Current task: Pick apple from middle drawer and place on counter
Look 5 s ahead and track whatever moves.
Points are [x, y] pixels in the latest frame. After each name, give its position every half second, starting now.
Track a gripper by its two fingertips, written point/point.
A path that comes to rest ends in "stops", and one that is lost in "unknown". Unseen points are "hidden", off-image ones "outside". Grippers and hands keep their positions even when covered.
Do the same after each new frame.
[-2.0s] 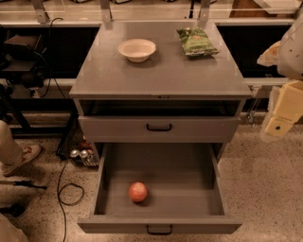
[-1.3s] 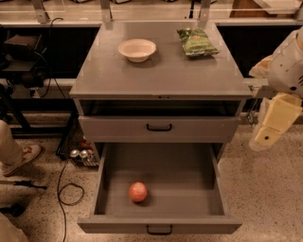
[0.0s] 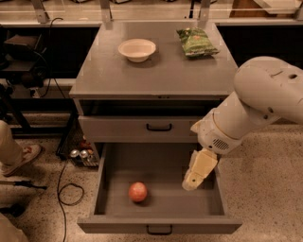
robot gripper: [187, 188]/[192, 129] [176, 196]/[187, 144] [155, 215]/[175, 173] [147, 210]/[171, 172] [140, 207]/[166, 172] [134, 205]/[161, 173] [127, 204]/[156, 173] [123, 203]/[152, 174] [120, 203]/[149, 174] [120, 201]/[146, 175] [124, 197]/[144, 176]

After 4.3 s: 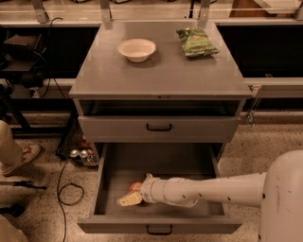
red apple: [138, 192] [138, 191] [138, 189] [142, 181] [161, 163] [161, 166] [168, 162] [179, 155] [188, 142] [190, 126] [194, 102]
robot gripper: [119, 202]/[147, 174] [122, 198]/[145, 176] [126, 195]/[142, 177] [132, 184]/[144, 170] [152, 166]/[163, 152] [152, 169]/[163, 155] [158, 166]/[170, 150] [166, 160]/[181, 141] [174, 148]/[190, 127] [176, 133]/[192, 111] [178, 109]/[195, 86]

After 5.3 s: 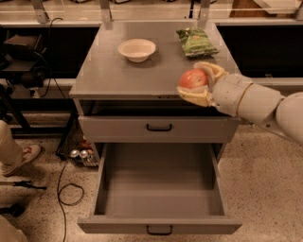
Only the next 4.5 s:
red apple: [194, 82] [188, 58] [180, 48] [172, 47] [167, 53] [166, 59] [166, 61] [166, 62] [165, 59] [165, 57]
robot gripper: [178, 90]/[196, 65] [173, 65]/[190, 41] [165, 54]/[182, 32] [158, 52]/[174, 33] [154, 57]/[169, 40] [153, 61]/[169, 45] [154, 63]/[169, 48] [154, 63]/[169, 49] [153, 68]/[177, 47] [152, 73]/[185, 45]

